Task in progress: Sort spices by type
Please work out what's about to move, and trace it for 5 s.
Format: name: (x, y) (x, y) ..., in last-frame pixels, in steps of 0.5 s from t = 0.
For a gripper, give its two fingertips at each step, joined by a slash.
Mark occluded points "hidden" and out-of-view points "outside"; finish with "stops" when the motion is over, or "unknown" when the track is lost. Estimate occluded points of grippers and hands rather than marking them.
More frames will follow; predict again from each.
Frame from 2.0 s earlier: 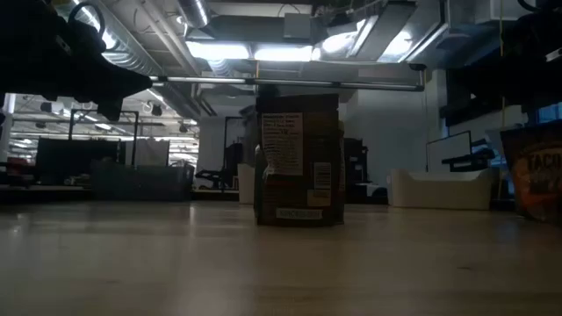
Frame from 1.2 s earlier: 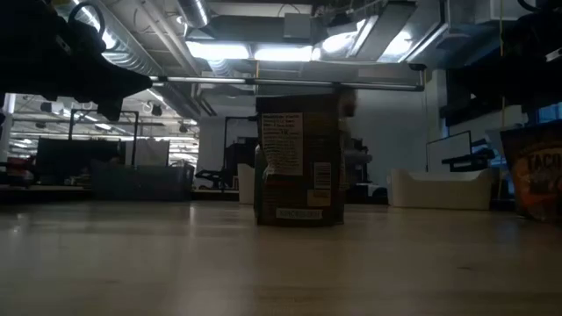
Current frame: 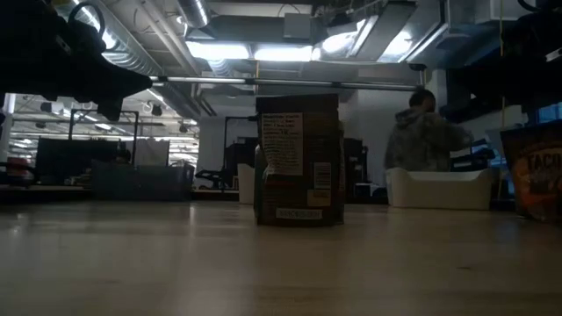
robot's left gripper: (150, 85)/(150, 84) (150, 85)/(150, 84) (147, 36)/(147, 35) (163, 28)/(163, 28) (226, 17)/(226, 17) (269, 20)/(269, 19) (288, 42)/(285, 23) (289, 60)/(286, 43) (287, 114)/(284, 105) (287, 133)/(282, 125) (286, 148)/(282, 142)
robot's right gripper: (449, 83)/(448, 84) (449, 83)/(448, 84) (448, 64)/(447, 65) (446, 47)/(445, 48) (447, 24)/(446, 25) outside (423, 0)/(423, 2) stops

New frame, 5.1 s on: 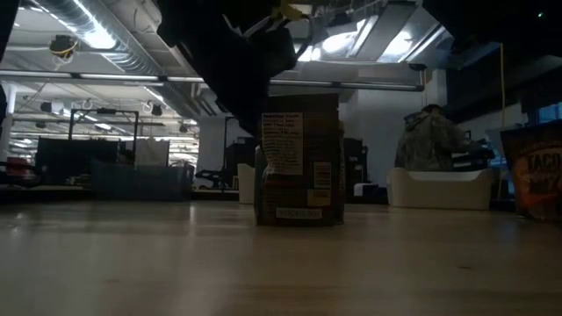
glass spice jar: (273, 176) (273, 175) (271, 160) (270, 145) (267, 140) (261, 151) (256, 162) (254, 169) (254, 173) stops
robot's left gripper: (288, 152)/(284, 146) (291, 147)/(289, 143) (283, 117)/(284, 110) (273, 118)/(278, 114) (264, 113)/(274, 112) (254, 132)/(265, 131) (252, 152)/(263, 152) (250, 162)/(262, 162) (248, 163)/(262, 163) (245, 148)/(260, 147) (248, 108)/(259, 106)

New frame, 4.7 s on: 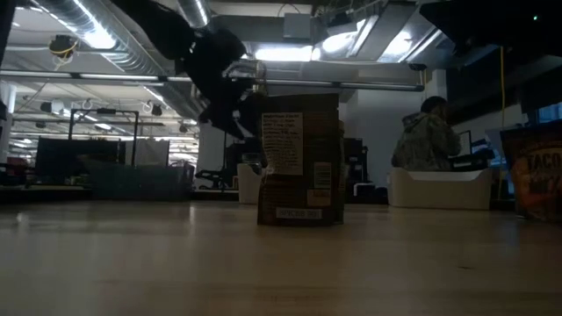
robot's left gripper: (245, 136)/(259, 135) (244, 92)/(254, 89) (238, 72)/(238, 64) (169, 76)/(149, 53) (15, 54)/outside outside outside outside outside outside outside

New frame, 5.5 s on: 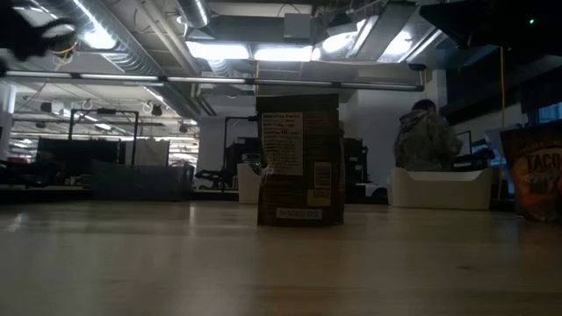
orange seasoning pouch: hidden (118, 90) (140, 100) (155, 117) (157, 136) (169, 159) (177, 168) (180, 171) stops
robot's left gripper: outside (71, 96)/(71, 96) (156, 103)/(156, 103) (160, 121)/(160, 121) (156, 136)/(156, 136) (171, 161)/(172, 161) (176, 169)/(177, 169) (175, 169)/(183, 169) (174, 143)/(182, 143) (186, 93)/(195, 90) (202, 44)/(208, 36)

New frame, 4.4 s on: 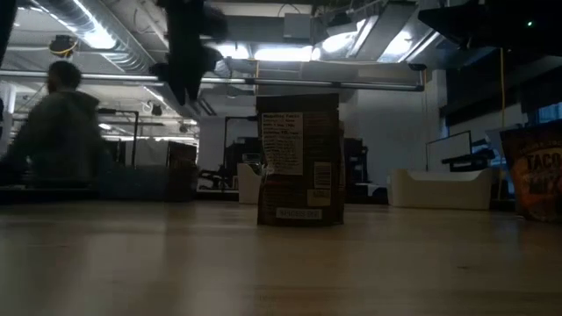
robot's left gripper: (183, 104)/(192, 102) (196, 52)/(203, 44) (248, 6)/outside (273, 23)/(273, 8) (294, 79)/(294, 69) (295, 92)/(293, 82) (292, 93)/(291, 83) (289, 123)/(289, 115) (290, 150)/(290, 143) (290, 148)/(290, 147) (287, 143)/(287, 143)

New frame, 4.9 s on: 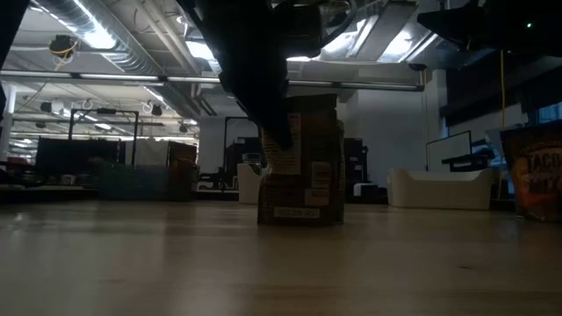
brown spice pouch with white label: (297, 160) (265, 122) (233, 84) (211, 76) (195, 88) (180, 100) (175, 121) (172, 144) (170, 167) (169, 171) (169, 171)
robot's left gripper: (290, 146)/(290, 146) (264, 105)/(264, 105) (228, 67)/(228, 67) (205, 68)/(205, 68) (185, 86)/(185, 86) (175, 94)/(175, 94) (175, 126)/(175, 126) (173, 148)/(173, 148) (167, 165)/(168, 165) (166, 167)/(168, 167) (173, 133)/(180, 132)

